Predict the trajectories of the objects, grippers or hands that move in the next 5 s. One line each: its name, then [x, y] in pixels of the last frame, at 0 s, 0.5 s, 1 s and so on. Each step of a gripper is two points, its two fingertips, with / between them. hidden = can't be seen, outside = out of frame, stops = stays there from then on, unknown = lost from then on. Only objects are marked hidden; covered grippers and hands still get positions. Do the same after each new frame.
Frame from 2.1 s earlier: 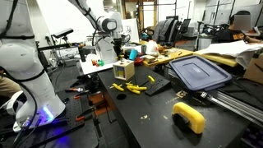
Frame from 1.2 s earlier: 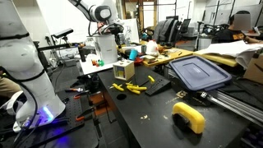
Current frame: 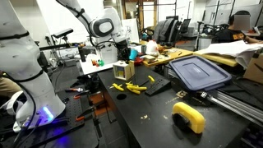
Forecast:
yellow T-handle hex key: [129, 66] [136, 62] [143, 59] [146, 59] [148, 60] [150, 61] [150, 63] [150, 65] [149, 67] [149, 67] [152, 67]
gripper: [128, 63]/[129, 62] [133, 58]/[134, 57] [142, 53]/[143, 52] [147, 52]/[148, 51] [147, 53]/[148, 52] [149, 55]/[150, 54] [151, 60]/[152, 59] [150, 64]/[152, 63] [149, 64]/[151, 63] [149, 64]/[151, 63] [153, 62]/[155, 60]

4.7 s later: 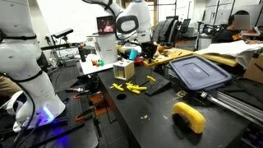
yellow T-handle hex key: [150, 66] [154, 67] [155, 73] [156, 76] stops
gripper: [151, 62]/[152, 61] [154, 64]/[156, 63] [154, 71]/[155, 70] [154, 74]/[156, 72] [154, 74]/[156, 73] [154, 74]/[155, 73] [154, 74]/[155, 73] [154, 74]/[155, 73] [154, 74]/[155, 73] [153, 73]/[155, 72] [152, 73]/[153, 72]

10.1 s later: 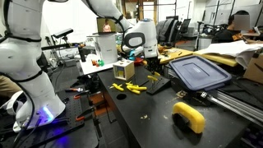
yellow T-handle hex key: [156, 76] [155, 76] [153, 78] [152, 79] stops
gripper: [154, 74]/[155, 73] [152, 73]/[154, 72] [151, 76]/[152, 75] [148, 77]/[152, 71] [147, 72]/[151, 64] [147, 63]/[149, 56] [141, 58]/[141, 53] [135, 58]/[133, 54] [132, 48]/[129, 46] [132, 36]/[128, 35] [132, 32]/[127, 32]

